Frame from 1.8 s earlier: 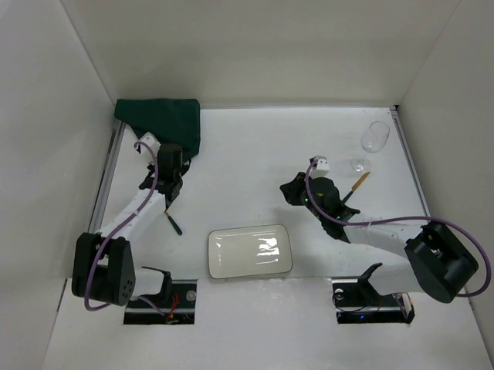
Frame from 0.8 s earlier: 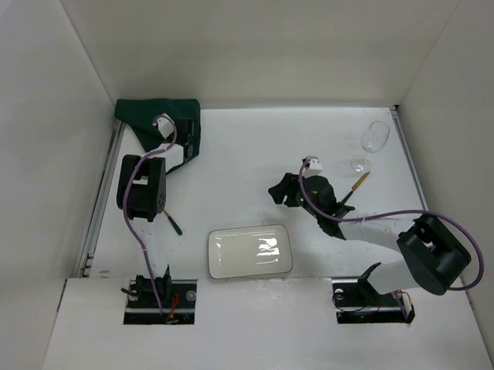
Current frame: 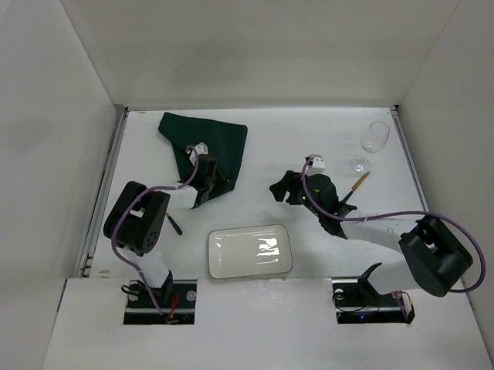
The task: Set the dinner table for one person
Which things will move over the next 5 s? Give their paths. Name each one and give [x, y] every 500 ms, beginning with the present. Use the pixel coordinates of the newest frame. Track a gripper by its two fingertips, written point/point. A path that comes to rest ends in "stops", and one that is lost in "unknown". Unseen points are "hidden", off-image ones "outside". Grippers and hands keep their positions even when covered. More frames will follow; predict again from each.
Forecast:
dark green placemat: [208, 153] [239, 173] [239, 176] [239, 176] [239, 177] [242, 177] [242, 179] [241, 180] [244, 175] [253, 166] [257, 159]
robot's left gripper: [224, 180]/[227, 179] [235, 209]/[239, 208] [206, 200]/[218, 194] [178, 225]/[190, 213] [188, 220]/[197, 211] [192, 213]/[194, 211] [187, 213]/[189, 211] [187, 213]/[189, 211] [185, 211]/[187, 208] [179, 157]/[180, 154] [176, 118]/[178, 116]
robot's right gripper: [271, 186]/[286, 187] [273, 171]/[286, 175] [287, 174]/[298, 181] [285, 175]/[295, 181] [280, 173]/[288, 178] [289, 180]/[289, 181] [288, 183]/[298, 194] [291, 185]/[294, 189] [294, 188]/[294, 188] [330, 147]/[330, 147] [343, 121]/[343, 121]

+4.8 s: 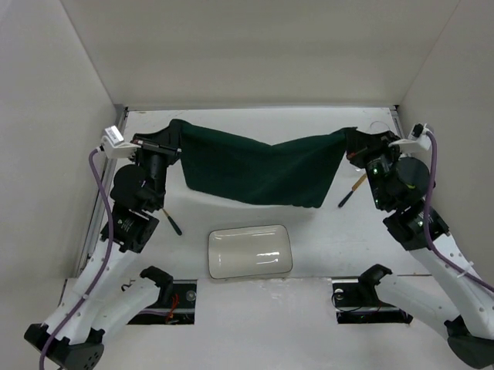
dark green placemat: [261, 165] [251, 141] [250, 113] [248, 164] [248, 173] [249, 178] stops
white rectangular plate: [250, 251] [250, 251] [250, 251] [250, 251] [250, 251] [250, 251] [250, 251] [250, 251] [244, 250] [240, 233] [236, 183]
robot's left gripper: [176, 124]/[178, 122] [178, 87]/[180, 85] [185, 140]/[186, 138] [186, 200]/[188, 198] [185, 208]/[186, 206] [174, 220]/[183, 210] [197, 211]/[205, 206] [195, 209]/[204, 203] [189, 200]/[199, 193] [182, 198]/[191, 191] [181, 197]/[189, 189]
robot's right gripper: [348, 127]/[348, 127] [322, 95]/[322, 95] [318, 120]/[318, 120] [308, 192]/[308, 192] [310, 203]/[310, 203] [312, 203]/[324, 212] [288, 225]/[301, 227] [277, 246]/[285, 246] [276, 244]/[277, 244] [271, 223]/[272, 223] [268, 180]/[269, 180]

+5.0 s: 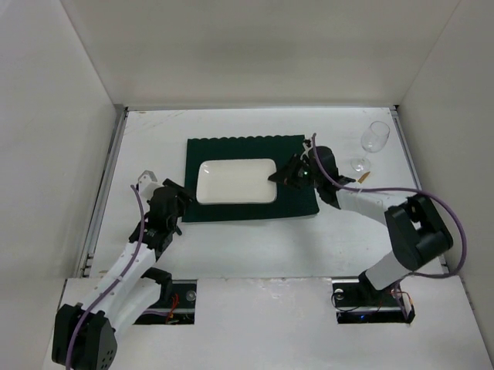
robot's left gripper: [180, 197]/[189, 189] [180, 198]/[189, 190] [181, 199]/[189, 190] [180, 199]/[189, 191] [184, 198]/[192, 191] [226, 199]/[232, 198] [226, 199]/[236, 198] [231, 199]/[241, 199] [247, 202]/[256, 205] stops
robot's right gripper: [269, 178]/[270, 178] [272, 172]/[273, 173] [271, 171]/[272, 172] [272, 166]/[278, 170] [275, 157]/[286, 160] [354, 106]/[358, 108] [387, 129]/[395, 133] [391, 134]/[397, 137] [388, 132]/[394, 135] [385, 132]/[391, 135] [389, 134]/[392, 136]

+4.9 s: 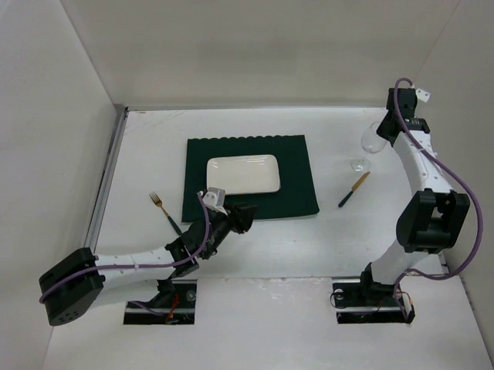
clear wine glass: [370, 146] [369, 146] [346, 129] [300, 123] [298, 129] [296, 133] stops
robot's right gripper: [389, 134]/[393, 135] [391, 135]/[392, 135] [370, 115]/[370, 115] [318, 106]/[318, 106] [314, 113]/[314, 113] [310, 117]/[311, 117] [306, 116]/[307, 116] [304, 115]/[318, 116] [350, 175]/[354, 176] [345, 192]/[352, 196] [346, 194]/[350, 196]

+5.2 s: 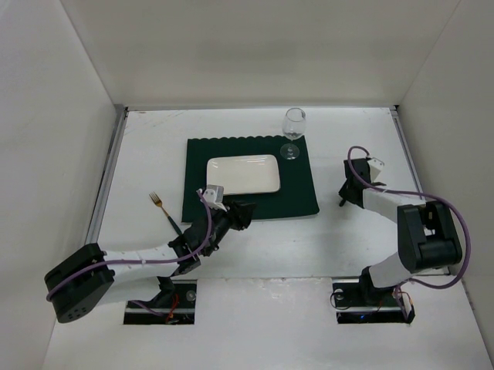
gold knife with dark handle: [354, 188] [324, 174] [304, 175] [292, 183] stops
gold fork with dark handle: [166, 214] [166, 214] [166, 214] [166, 214] [166, 214] hidden [166, 214] [166, 214] [166, 213] [174, 203] [195, 181]
robot's left gripper: [245, 201]/[255, 203] [241, 198]/[251, 200] [229, 194]/[238, 193] [229, 195]/[238, 195] [226, 195]/[236, 194] [171, 196]/[181, 188] [163, 227]/[172, 219] [170, 225]/[176, 219] [168, 223]/[171, 220] [177, 197]/[181, 195] [195, 191]/[199, 190]
robot's right gripper: [347, 194]/[349, 195] [336, 179]/[338, 179] [296, 191]/[298, 191] [293, 191]/[295, 191] [291, 190]/[301, 191] [300, 170]/[302, 170] [287, 183]/[291, 183] [283, 186]/[288, 186] stops

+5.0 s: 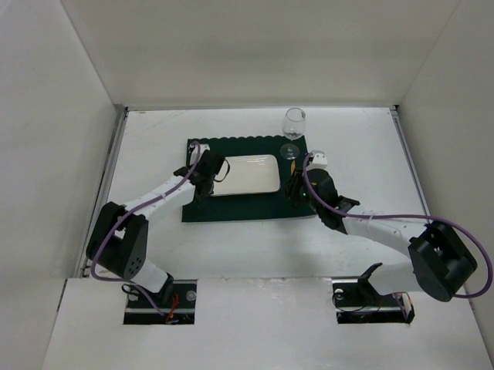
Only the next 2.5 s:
robot's left gripper: [195, 191]/[199, 190] [196, 194]/[200, 194] [194, 196]/[198, 196] [192, 187]/[203, 187] [166, 191]/[180, 183] [148, 217]/[160, 203]
robot's right gripper: [283, 185]/[288, 185] [283, 185]/[288, 185] [284, 185]/[289, 185] [284, 184]/[289, 185] [314, 176]/[316, 177] [338, 176]/[346, 184]

